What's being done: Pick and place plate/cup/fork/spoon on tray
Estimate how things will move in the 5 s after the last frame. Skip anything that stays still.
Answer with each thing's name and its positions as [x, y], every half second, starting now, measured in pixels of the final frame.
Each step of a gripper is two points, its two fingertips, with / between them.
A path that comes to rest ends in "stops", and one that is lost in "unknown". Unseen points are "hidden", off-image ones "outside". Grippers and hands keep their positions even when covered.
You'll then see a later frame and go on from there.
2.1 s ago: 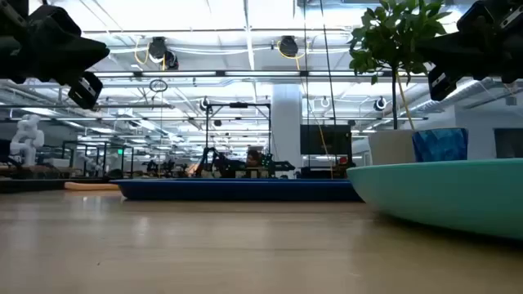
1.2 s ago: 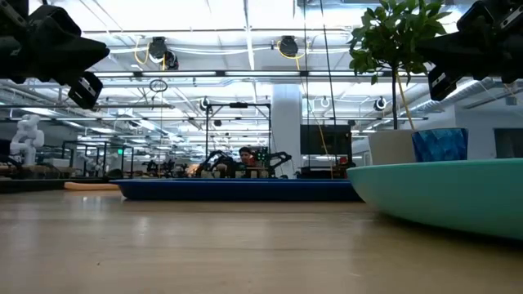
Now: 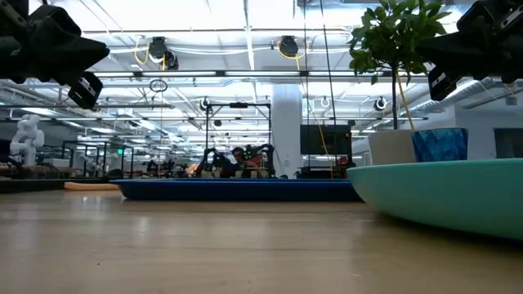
robot's left gripper: [107, 52]/[104, 48] [114, 27]/[111, 23] [127, 39]/[125, 36] [137, 64]/[135, 62] [135, 59]/[134, 57] [142, 63]/[143, 62] [121, 102]/[122, 102] [147, 109]/[147, 109] [175, 129]/[175, 129] [222, 111]/[221, 111] [256, 80]/[256, 78]
robot's right gripper: [419, 58]/[419, 58] [418, 47]/[418, 47] [414, 27]/[413, 29] [411, 35]/[408, 39] [410, 35]/[407, 40] [406, 42]/[403, 46] [403, 51]/[400, 55] [399, 71]/[397, 74] [399, 71]/[397, 74] [395, 83]/[394, 86] [394, 84]/[393, 87]

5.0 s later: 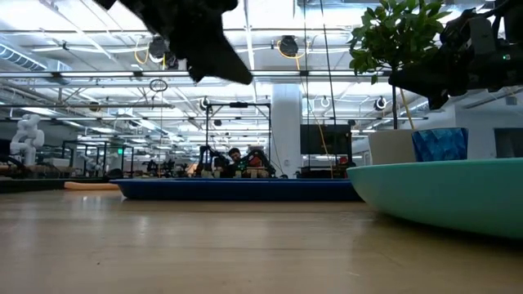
green plate: [454, 196] [454, 196] [454, 196] [454, 196] [454, 196] [454, 196] [454, 196] [443, 199] [420, 212] [399, 200] [386, 166]
robot's left gripper: [256, 80]/[256, 78] [297, 73]/[298, 71] [339, 111]/[342, 109] [339, 123]/[357, 110] [337, 138]/[366, 120] [340, 166]/[364, 155] [334, 177]/[358, 169] [338, 189]/[363, 181] [343, 188]/[344, 187] [326, 194]/[327, 194] [311, 149]/[312, 149]
robot's right gripper: [394, 84]/[393, 87] [395, 90]/[394, 92] [392, 66]/[392, 68] [392, 65]/[391, 68] [392, 64]/[392, 67] [392, 65]/[392, 67] [392, 65]/[392, 68] [392, 66]/[392, 68] [392, 67]/[392, 69] stops

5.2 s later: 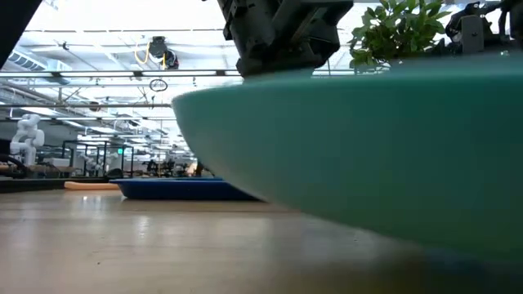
green plate: [381, 153] [353, 60] [319, 34] [284, 36] [274, 51] [271, 89] [274, 133] [269, 156] [266, 166] [268, 170] [271, 174]
robot's left gripper: [306, 140]/[306, 140] [302, 114]/[302, 113] [257, 71]/[257, 71] [247, 81]/[247, 80] [240, 89]/[241, 88] [236, 111]/[236, 111] [240, 148]/[240, 148] [233, 154]/[234, 154] [227, 167]/[227, 167] [231, 166]/[232, 166] [232, 177]/[232, 177]

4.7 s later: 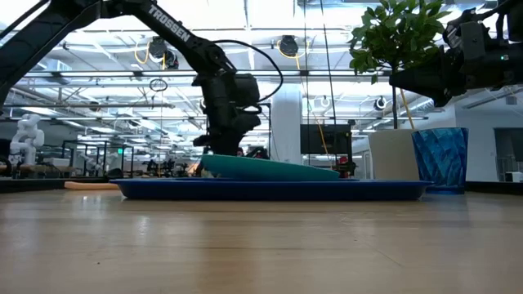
robot's left gripper: [233, 169]/[233, 169] [232, 178]/[233, 177] [230, 178]/[232, 178] [229, 179]/[235, 177] [231, 164]/[239, 161] [240, 128]/[248, 122] [246, 89]/[250, 88] [280, 56]/[283, 52] [223, 49]/[224, 42] [170, 104]/[168, 103] [162, 135]/[161, 135]
robot's right gripper: [393, 77]/[393, 80] [393, 77]/[393, 80] [393, 77]/[393, 80] [393, 78]/[393, 80] [393, 78]/[393, 80] [393, 81]/[393, 83] [397, 68]/[393, 74] [408, 46]/[399, 54] [385, 49]/[380, 52] [387, 92]/[381, 88] [384, 108]/[384, 108]

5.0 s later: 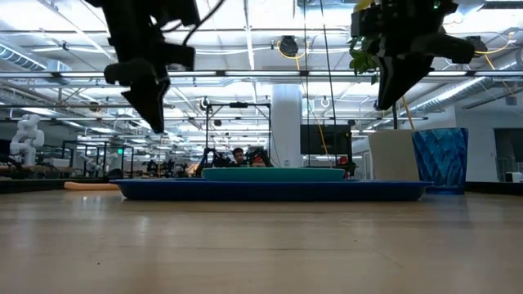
green plate: [274, 177] [274, 177] [274, 177] [274, 177] [280, 178] stops
blue tray: [272, 189] [272, 189] [272, 189] [272, 189] [279, 190] [280, 192] [283, 194] stops
robot's left gripper: [162, 135]/[161, 135] [157, 160]/[157, 160] [159, 181]/[159, 181] [160, 192]/[160, 192] [154, 204]/[154, 204] [140, 209]/[140, 209] [128, 212]/[128, 212] [127, 212]/[127, 212] [116, 215]/[116, 215] [117, 214]/[115, 215] [144, 160]/[140, 159]
robot's right gripper: [384, 108]/[384, 108] [399, 146]/[399, 146] [396, 165]/[396, 165] [412, 188]/[412, 188] [424, 190]/[424, 190] [438, 191]/[438, 191] [458, 192]/[458, 192] [472, 192]/[472, 192] [477, 191]/[477, 191] [473, 190]/[473, 190] [454, 167]/[447, 168]

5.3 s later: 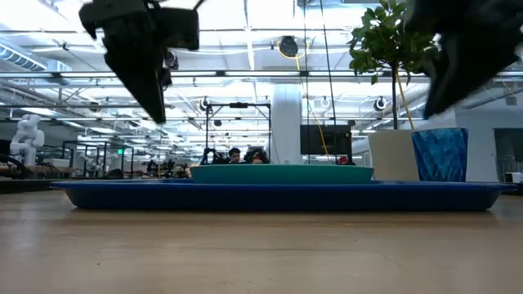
robot's left gripper: [163, 121]/[161, 118] [228, 35]/[229, 33] outside [247, 49]/[248, 47] [228, 14]/[228, 11] [222, 25]/[222, 24] [204, 6]/[203, 3] [204, 15]/[203, 12] stops
robot's right gripper: [429, 105]/[423, 108] [416, 66]/[419, 67] [449, 86]/[453, 84] [448, 99]/[453, 97] [427, 100]/[432, 99] [443, 105]/[449, 105] [453, 109]/[460, 108] [453, 118]/[460, 117] [455, 120]/[461, 119] [456, 130]/[463, 128] [456, 130]/[463, 128]

